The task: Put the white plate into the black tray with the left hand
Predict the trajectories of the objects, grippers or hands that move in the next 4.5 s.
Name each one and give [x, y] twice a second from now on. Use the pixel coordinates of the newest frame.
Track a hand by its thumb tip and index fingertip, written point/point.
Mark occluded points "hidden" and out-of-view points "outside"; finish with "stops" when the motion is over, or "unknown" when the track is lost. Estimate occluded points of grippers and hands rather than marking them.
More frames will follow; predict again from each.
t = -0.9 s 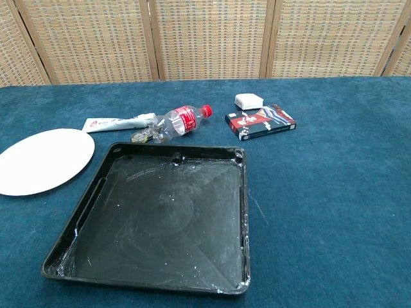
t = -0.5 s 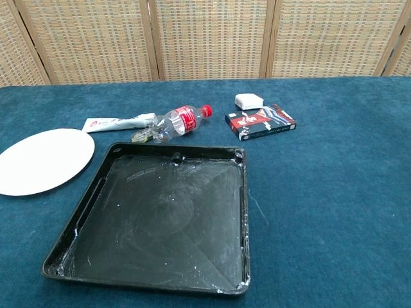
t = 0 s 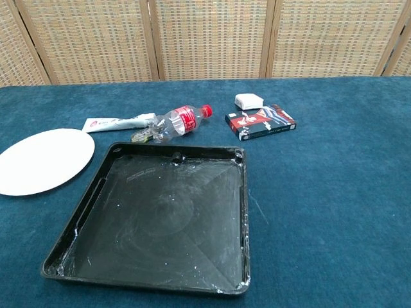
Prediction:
white round plate: [44, 162] [44, 162] [44, 161] [45, 160] [40, 152] [36, 117] [97, 122] [170, 176] [179, 202] [178, 202]
five-fingered robot hand: outside [0, 198]/[12, 169] [14, 199]/[25, 171] [25, 195]/[31, 173] [28, 176]/[22, 169] [23, 134]/[9, 135] [72, 146]/[61, 142] [138, 204]/[140, 188] [132, 223]/[167, 166] [54, 174]/[98, 91]

